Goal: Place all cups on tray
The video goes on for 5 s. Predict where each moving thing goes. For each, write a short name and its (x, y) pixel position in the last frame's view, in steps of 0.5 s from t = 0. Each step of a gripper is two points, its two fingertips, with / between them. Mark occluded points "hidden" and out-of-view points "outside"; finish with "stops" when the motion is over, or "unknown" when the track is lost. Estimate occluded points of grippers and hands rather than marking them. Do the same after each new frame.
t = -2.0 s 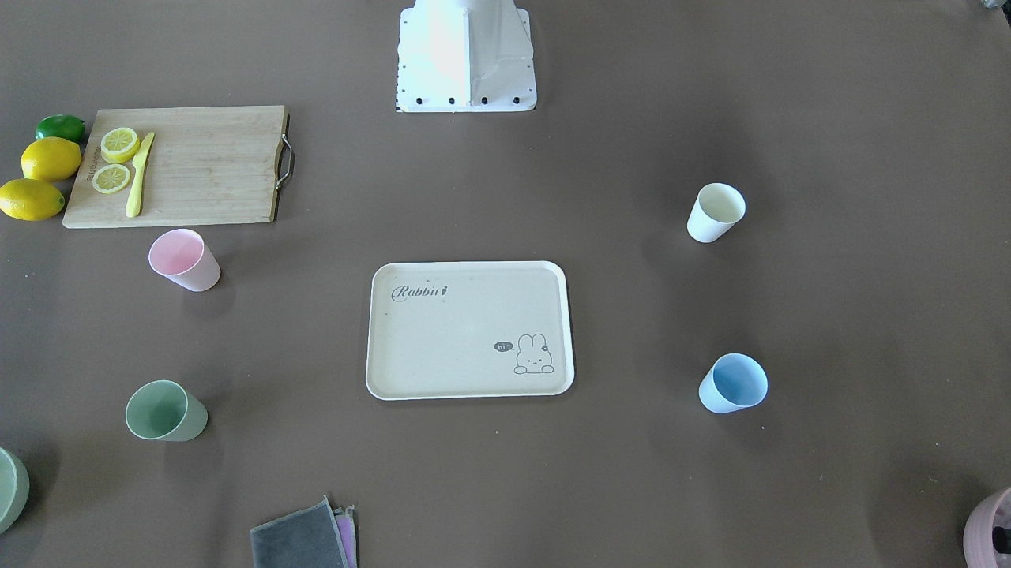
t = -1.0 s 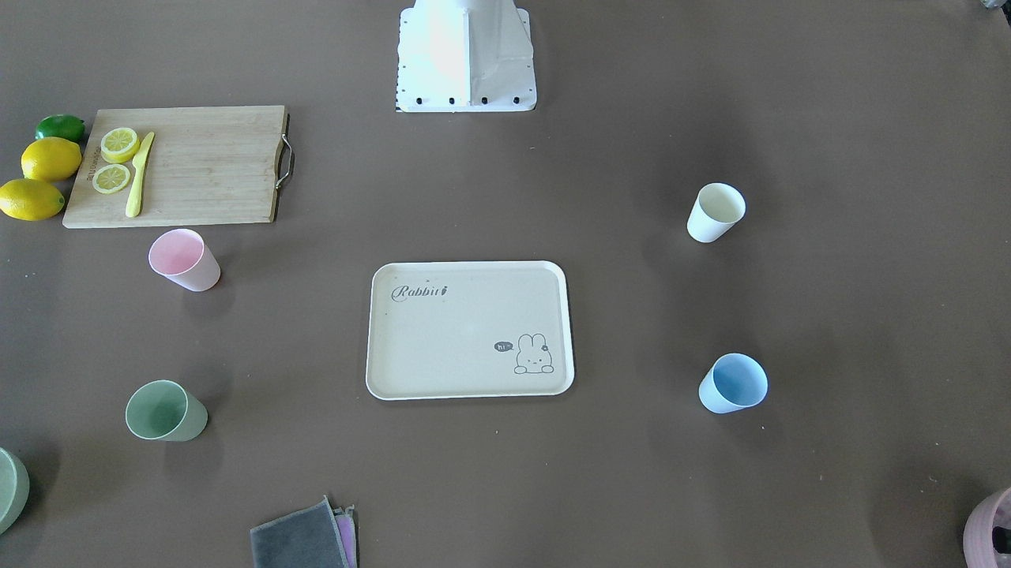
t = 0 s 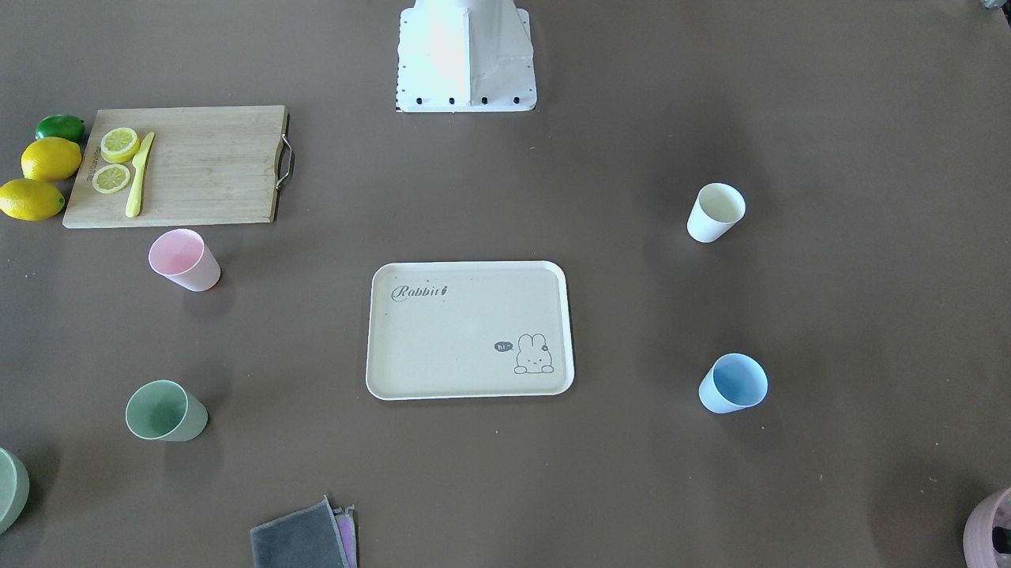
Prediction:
pink cup: (185, 259) (185, 259) (185, 259) (185, 259) (185, 259) (185, 259) (185, 259) (206, 263) (250, 271) (330, 288) (369, 293)
cream cup: (716, 211) (716, 211) (716, 211) (716, 211) (716, 211) (716, 211) (716, 211) (716, 211) (716, 211) (716, 211) (688, 223)
robot's left gripper: outside outside outside outside/(986, 189) outside/(970, 197) outside/(970, 199) outside/(968, 199) (972, 223)/(916, 215) (864, 222)/(816, 215) (784, 215)/(739, 206) (755, 216)/(716, 207)
robot's right gripper: outside outside outside (39, 234)/outside (145, 243)/(90, 253) (162, 253)/(114, 260) (171, 259)/(129, 265) (175, 262)/(170, 263) (221, 271)/(219, 272) (324, 300)/(322, 301) (362, 294)/(360, 295)

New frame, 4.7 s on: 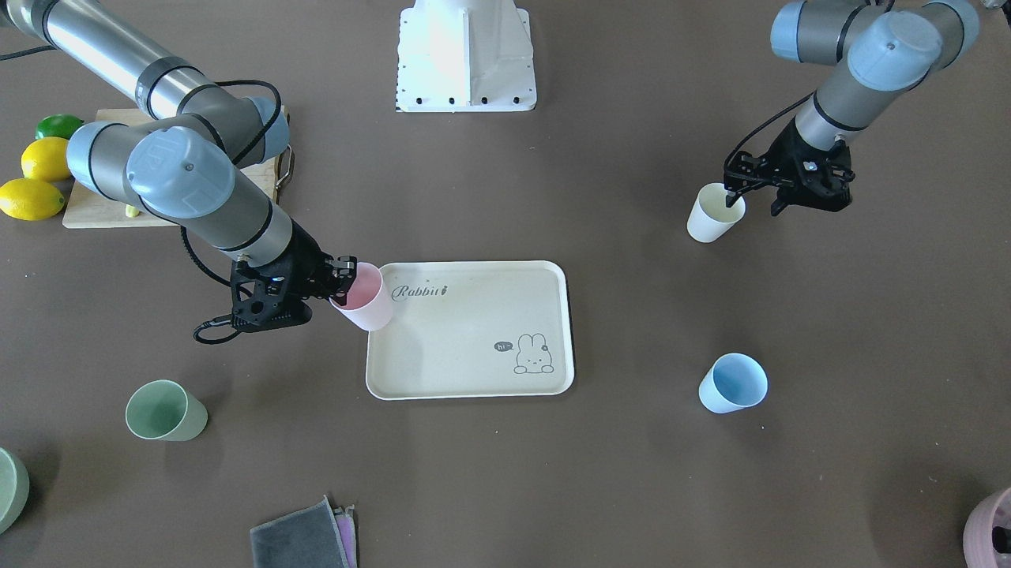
pink cup: (362, 295) (373, 293) (385, 290) (397, 287) stops
cream cup: (716, 211) (674, 230) (631, 248) (589, 266) (565, 285) (544, 304) stops
green cup: (166, 412) (166, 412) (166, 412) (166, 412) (166, 412) (166, 412) (166, 412) (166, 412) (192, 408) (221, 404) (300, 377)
robot's left gripper: (769, 214)/(727, 205) (750, 217)/(716, 209) (701, 222)/(699, 221) (617, 264)/(616, 264) (572, 301)/(571, 301) (565, 308)/(549, 306) (585, 307)/(527, 301) (614, 324)/(554, 321) (721, 364)/(658, 357) (816, 381)/(751, 370) (803, 384)/(742, 374)
robot's right gripper: (342, 300)/(340, 301) (370, 290)/(368, 291) (379, 284)/(376, 285) (381, 287)/(351, 291) (309, 323)/(250, 328) (169, 394)/(104, 398) (130, 410)/(64, 412) (161, 397)/(99, 397) (158, 396)/(123, 395) (170, 403)/(168, 403) (295, 380)/(292, 380)

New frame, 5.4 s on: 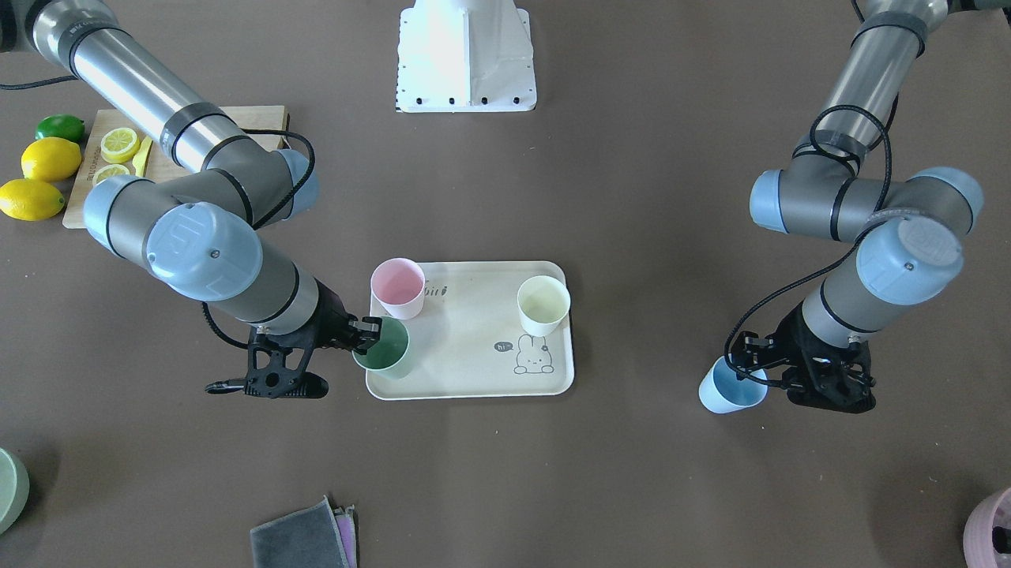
green cup: (382, 347) (395, 344) (407, 340) stops
blue cup: (733, 383) (656, 369) (578, 356) (546, 351) (531, 349) (523, 349) stops
robot's left gripper: (785, 383)/(734, 374) (727, 391)/(724, 391) (608, 370)/(607, 370) (543, 348)/(542, 348) (575, 365)/(545, 362) (757, 362)/(695, 350) (980, 340)/(909, 320) outside/(1007, 250) outside/(1001, 216) outside/(1000, 208) outside/(998, 191)
robot's right gripper: (361, 350)/(359, 350) (388, 337)/(386, 337) (385, 344)/(353, 345) (370, 349)/(310, 351) (356, 348)/(296, 349) (243, 367)/(181, 369) (19, 369)/outside outside outside stops

